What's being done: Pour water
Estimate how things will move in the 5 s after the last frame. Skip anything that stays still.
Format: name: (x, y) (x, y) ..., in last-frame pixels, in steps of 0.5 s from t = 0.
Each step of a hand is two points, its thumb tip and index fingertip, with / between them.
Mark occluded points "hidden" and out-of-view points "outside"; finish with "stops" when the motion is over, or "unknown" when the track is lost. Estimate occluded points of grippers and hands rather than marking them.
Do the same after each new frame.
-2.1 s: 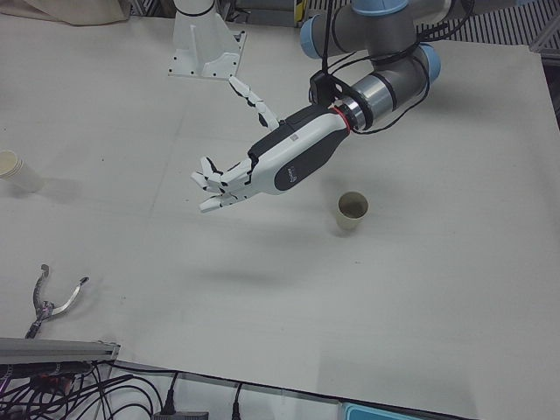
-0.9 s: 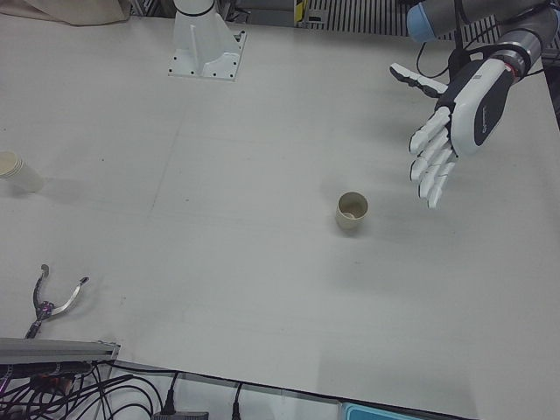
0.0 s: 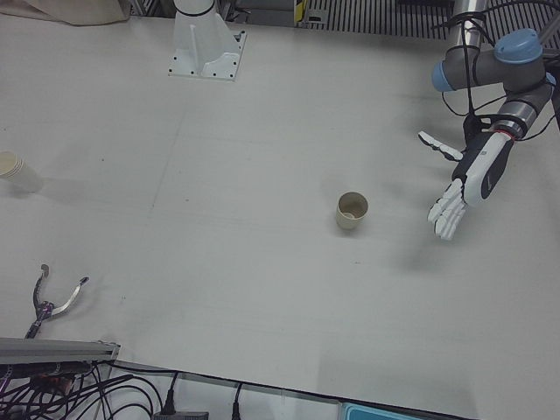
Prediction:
right robot hand: (420, 134)/(431, 219) (410, 138)/(427, 227) (389, 144)/(400, 232) (351, 154)/(339, 229) (346, 158)/(334, 230) (350, 161)/(346, 233) (352, 169)/(350, 237) (349, 176)/(345, 240) (346, 177)/(339, 241) (343, 178)/(332, 242) (343, 181)/(329, 241)

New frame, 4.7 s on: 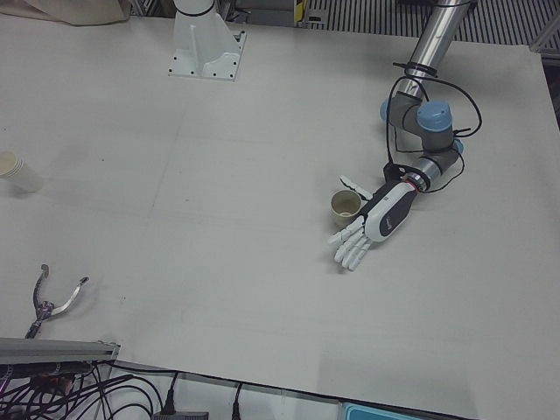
beige cup: (346, 209) (347, 209) (348, 208) (349, 208) (353, 206) (359, 202) (362, 197) (363, 192) (361, 186) (359, 181) (358, 179)
right robot hand: (342, 178)/(330, 242) (344, 183)/(329, 239) (345, 188)/(328, 236) (347, 191)/(328, 233) (346, 189)/(331, 231) (344, 186)/(336, 226) (346, 178)/(342, 215) (346, 172)/(346, 206) (343, 172)/(346, 200) (340, 172)/(346, 195) (339, 169)/(345, 193)

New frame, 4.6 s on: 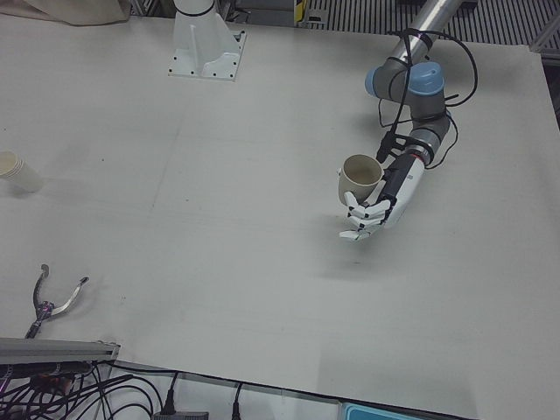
beige cup: (359, 180) (358, 179) (358, 177) (364, 176) (377, 176) (380, 176) (382, 175) (383, 174) (384, 173) (385, 174) (390, 174)
right robot hand: (339, 171)/(347, 194) (338, 168)/(345, 193) (337, 165)/(344, 191) (343, 164)/(349, 191) (354, 164)/(362, 192) (357, 164)/(366, 192) (359, 163)/(367, 192) (360, 162)/(368, 191) (362, 161)/(370, 190) (363, 162)/(371, 191) (367, 161)/(376, 190)
left robot hand: outside outside outside outside outside outside outside outside (27, 139)/(1, 186) (33, 146)/(7, 187) (37, 153)/(14, 186)

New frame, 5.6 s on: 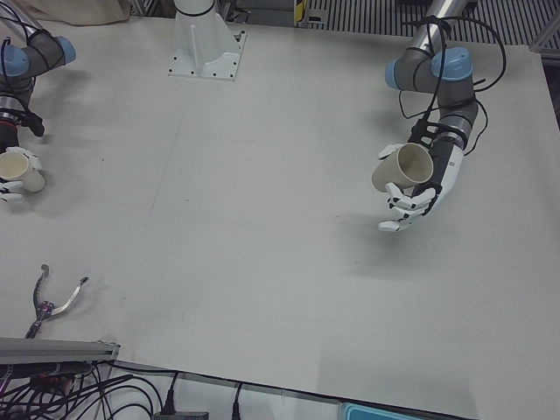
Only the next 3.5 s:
beige cup: (403, 169) (387, 171) (372, 174) (308, 177) (244, 179) (203, 168) (163, 157) (131, 153)
right robot hand: (380, 157)/(389, 186) (365, 159)/(373, 188) (349, 161)/(356, 191) (307, 165)/(288, 195) (262, 168)/(219, 197) (217, 152)/(180, 184) (173, 136)/(141, 171) (141, 135)/(111, 167)

